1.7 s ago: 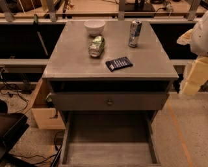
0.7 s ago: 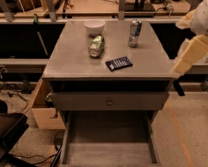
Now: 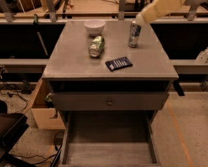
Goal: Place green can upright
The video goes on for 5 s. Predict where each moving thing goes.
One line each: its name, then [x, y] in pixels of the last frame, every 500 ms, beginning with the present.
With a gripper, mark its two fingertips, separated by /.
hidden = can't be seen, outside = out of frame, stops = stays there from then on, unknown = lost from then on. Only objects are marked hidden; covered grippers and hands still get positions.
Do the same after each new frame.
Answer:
robot gripper: [138, 22]/[157, 0] [136, 17]/[159, 0] [128, 11]/[159, 0] [118, 13]/[156, 7] [100, 15]/[142, 14] [87, 18]/[129, 17] [83, 20]/[125, 20] [84, 22]/[125, 25] [83, 25]/[123, 33] [82, 29]/[120, 39] [81, 34]/[118, 44]

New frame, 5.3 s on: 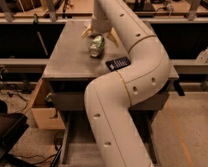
green soda can: [97, 46] [97, 46] [97, 46] [97, 46] [98, 46] [98, 44] [98, 39] [102, 38] [106, 36] [109, 34] [109, 29]
robot gripper: [81, 38]/[118, 47] [82, 40]/[118, 49] [84, 43]/[114, 50] [88, 46]/[109, 51] [91, 46]/[106, 50] [90, 44]/[106, 48] [90, 40]/[106, 43] [94, 38]/[110, 41] [99, 35]/[115, 39] [101, 33]/[118, 37] [101, 29]/[118, 32]

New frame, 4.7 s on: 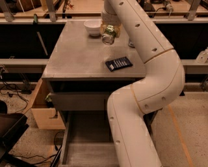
green soda can: [110, 34] [109, 27] [108, 20] [108, 14] [114, 8] [124, 3] [136, 2] [143, 1] [142, 1] [149, 1] [150, 1]
robot gripper: [101, 33]/[118, 37] [100, 26]/[118, 30] [99, 20]/[118, 23] [99, 13]/[119, 17] [104, 7]/[125, 11] [114, 3]/[136, 6] [125, 1]/[149, 3] [132, 0]/[156, 1] [131, 0]/[156, 0] [135, 0]/[161, 0] [136, 0]/[160, 0]

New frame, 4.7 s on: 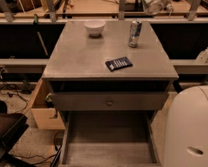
green soda can: [151, 1] [149, 1] [147, 1] [144, 2] [134, 2] [120, 6] [105, 19] [97, 29] [91, 32] [82, 34] [78, 36]
robot gripper: [137, 0]/[162, 0] [135, 0]/[159, 0] [133, 0]/[156, 0] [130, 0]/[151, 0] [122, 0]/[134, 0] [109, 5]/[117, 3] [95, 22]/[101, 13] [87, 31]/[92, 22] [81, 34]/[86, 26] [74, 37]/[79, 29] [71, 40]/[76, 31]

